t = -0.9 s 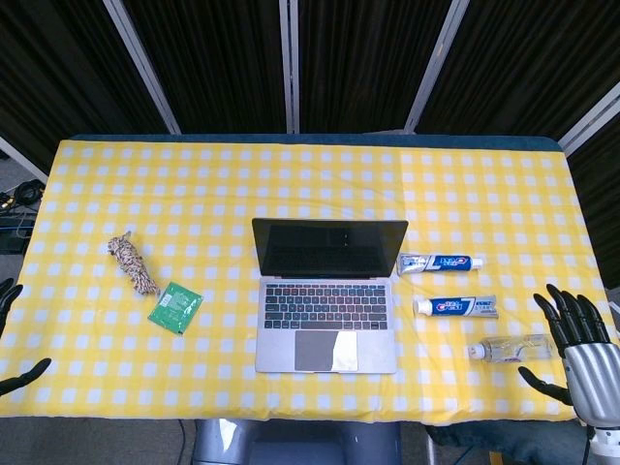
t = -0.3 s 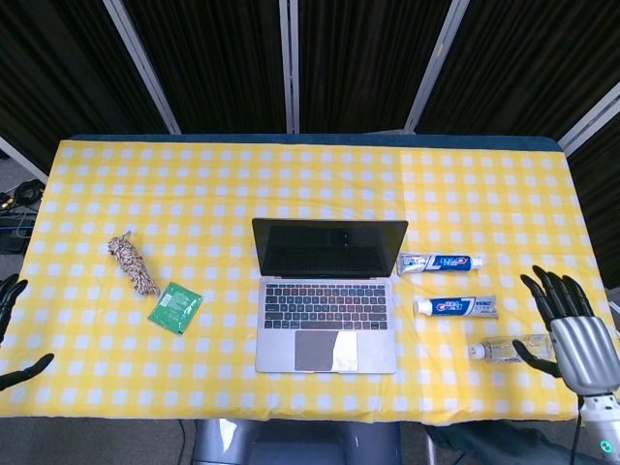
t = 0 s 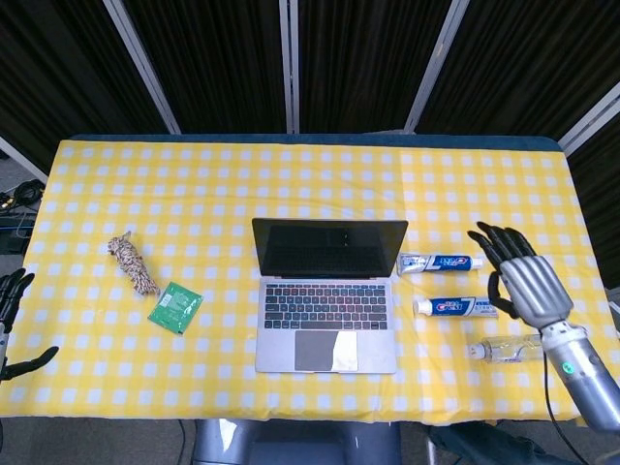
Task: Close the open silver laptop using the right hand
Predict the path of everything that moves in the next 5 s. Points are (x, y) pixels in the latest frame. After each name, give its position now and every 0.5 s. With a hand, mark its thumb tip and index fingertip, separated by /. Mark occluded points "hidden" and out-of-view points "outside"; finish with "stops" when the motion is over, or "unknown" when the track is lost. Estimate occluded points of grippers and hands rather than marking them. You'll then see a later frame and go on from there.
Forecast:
silver laptop: (327, 295) (327, 295) (327, 295) (327, 299) (327, 309) (326, 320) stops
right robot hand: (494, 274)/(469, 232) (411, 225)/(379, 190) (380, 231)/(351, 199) (375, 240)/(346, 216) (371, 264)/(341, 238) (360, 313)/(325, 293) (364, 344)/(327, 332) (369, 359)/(332, 354) (373, 360)/(337, 355) (413, 325)/(373, 295) (484, 331)/(480, 269)

